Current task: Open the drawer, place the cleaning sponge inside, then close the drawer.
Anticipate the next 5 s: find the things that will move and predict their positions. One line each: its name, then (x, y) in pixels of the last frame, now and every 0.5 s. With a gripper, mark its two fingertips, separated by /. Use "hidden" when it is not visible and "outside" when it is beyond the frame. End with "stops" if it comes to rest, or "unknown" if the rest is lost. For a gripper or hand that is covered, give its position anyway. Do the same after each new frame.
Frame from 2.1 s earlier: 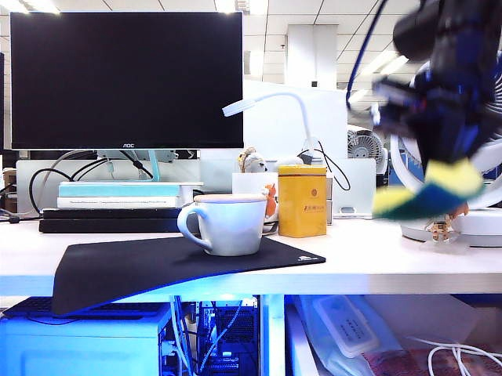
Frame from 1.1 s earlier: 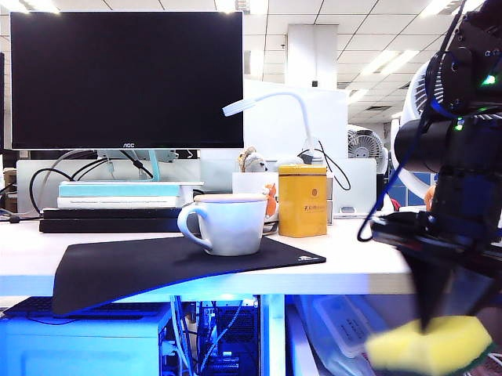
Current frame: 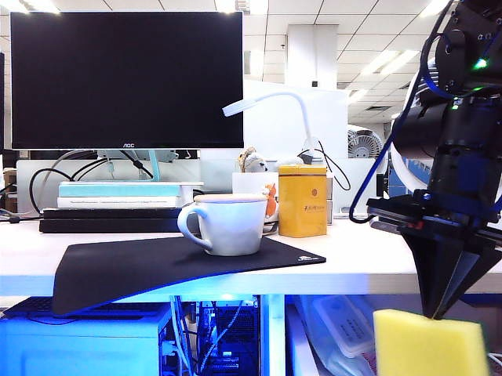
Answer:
robot's right gripper: (427, 317)/(435, 319) (410, 314)/(455, 323) (430, 315)/(435, 316) (408, 260)/(411, 261) (441, 325)/(443, 326) outside outside outside outside outside (399, 365)/(401, 364)

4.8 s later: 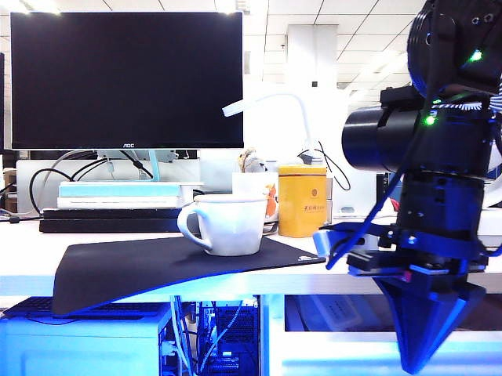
robot's right gripper: (408, 373)/(410, 372) (386, 352)/(388, 351) (375, 343)/(377, 342) (360, 334)/(362, 333) (346, 311)/(348, 311) (342, 310)/(344, 310) (342, 313)/(344, 312) (342, 305)/(344, 304) (344, 294)/(346, 294) (350, 211)/(352, 211) outside

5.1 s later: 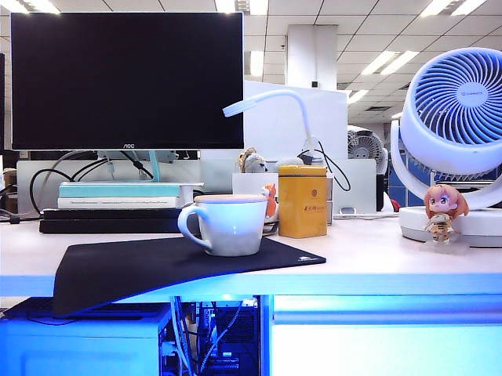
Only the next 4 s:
robot's left gripper: outside outside (217, 49)/(217, 49) (12, 56)/(12, 56) outside outside stops

